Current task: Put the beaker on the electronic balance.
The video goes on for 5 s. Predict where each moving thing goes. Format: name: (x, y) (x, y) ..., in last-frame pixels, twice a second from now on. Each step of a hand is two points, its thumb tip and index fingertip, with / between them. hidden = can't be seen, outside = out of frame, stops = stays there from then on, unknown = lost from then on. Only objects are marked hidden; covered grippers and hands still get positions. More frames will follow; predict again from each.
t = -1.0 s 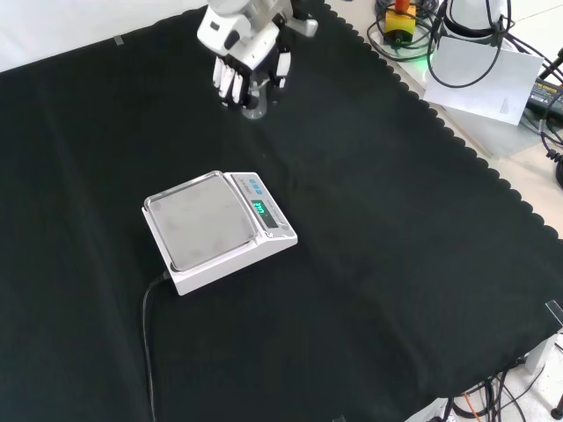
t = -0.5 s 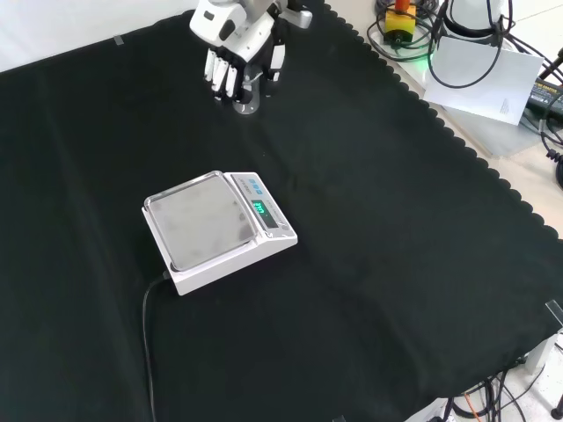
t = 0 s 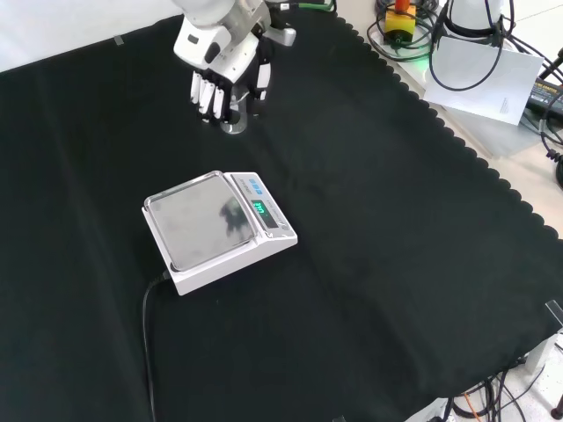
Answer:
clear glass beaker: (232, 110) (221, 130) (215, 148) (213, 160) (209, 173) (208, 185) (212, 190) (219, 190) stops
five-fingered robot hand: (255, 112)/(232, 118) (245, 132)/(222, 139) (238, 148)/(216, 157) (235, 159)/(216, 170) (230, 171)/(211, 183) (228, 181)/(210, 195) (231, 186)/(213, 202) (241, 184)/(205, 210) (248, 171)/(192, 205) (243, 148)/(193, 173) (245, 121)/(207, 136)

